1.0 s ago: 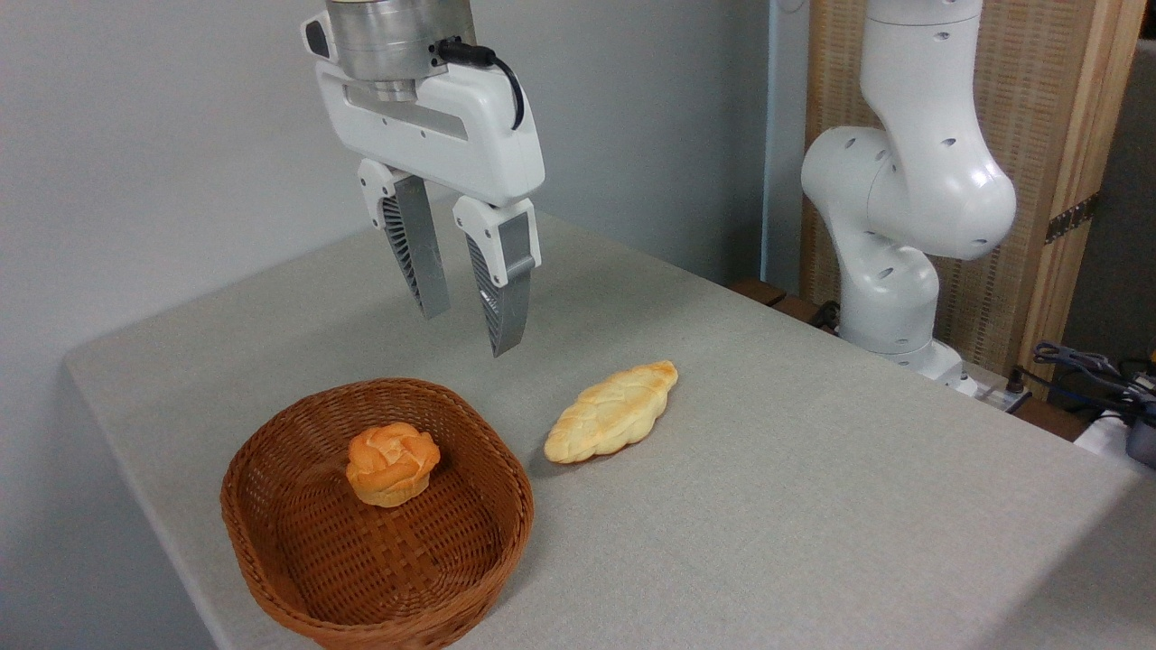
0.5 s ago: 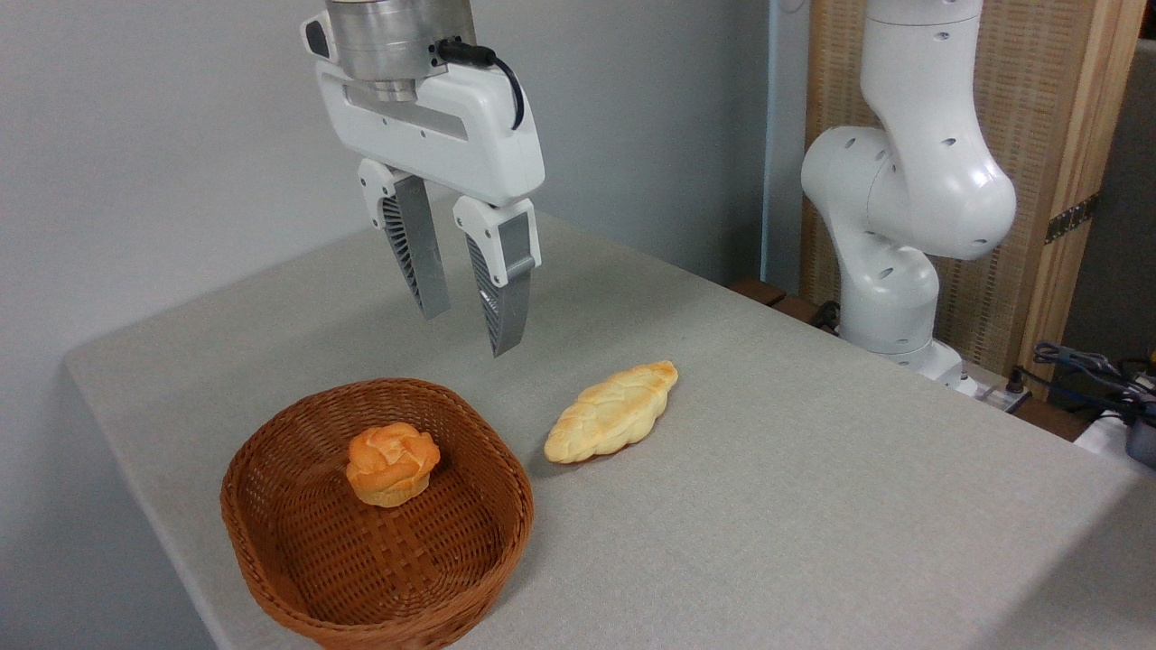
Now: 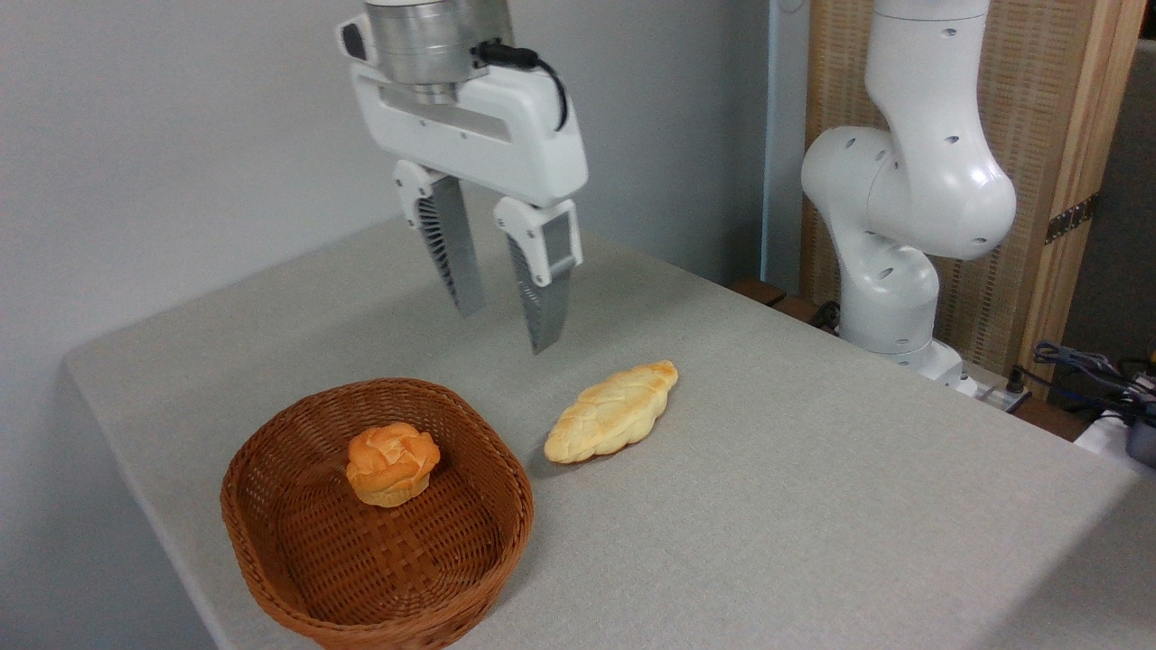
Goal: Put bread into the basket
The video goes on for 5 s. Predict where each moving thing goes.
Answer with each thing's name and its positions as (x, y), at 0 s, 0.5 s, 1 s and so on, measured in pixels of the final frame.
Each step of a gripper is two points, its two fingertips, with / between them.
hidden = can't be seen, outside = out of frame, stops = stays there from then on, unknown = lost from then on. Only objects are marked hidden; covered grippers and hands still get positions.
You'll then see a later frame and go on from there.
long braided bread: (612, 412) (612, 412) (612, 412) (612, 412) (612, 412) (607, 409) (594, 406) (585, 404) (586, 405) (591, 406) (595, 405)
robot gripper: (466, 316)/(538, 354) (576, 330)/(650, 367) (584, 360)/(650, 399) (589, 379)/(650, 419) (590, 384)/(649, 424) (586, 390)/(644, 430) (570, 387)/(628, 428) (559, 385)/(616, 424) (561, 387)/(618, 427) (574, 394)/(628, 435) (583, 398)/(625, 430)

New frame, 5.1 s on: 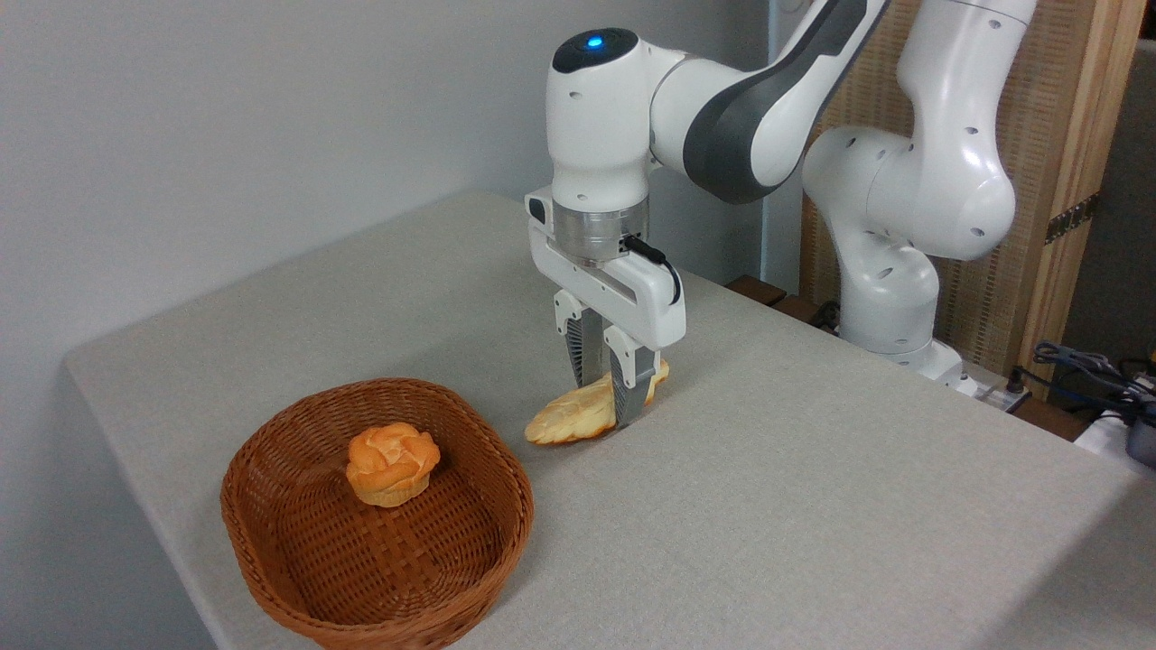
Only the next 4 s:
long braided bread: (596, 404) (598, 361) (499, 384) (399, 407) (384, 462) (388, 513) stops
robot gripper: (585, 399)/(623, 428) (585, 352)/(621, 379) (488, 373)/(529, 405) (391, 395)/(437, 430) (369, 396)/(424, 437) (371, 388)/(434, 433) (393, 360)/(456, 403) (415, 333)/(478, 373) (428, 316)/(491, 356)

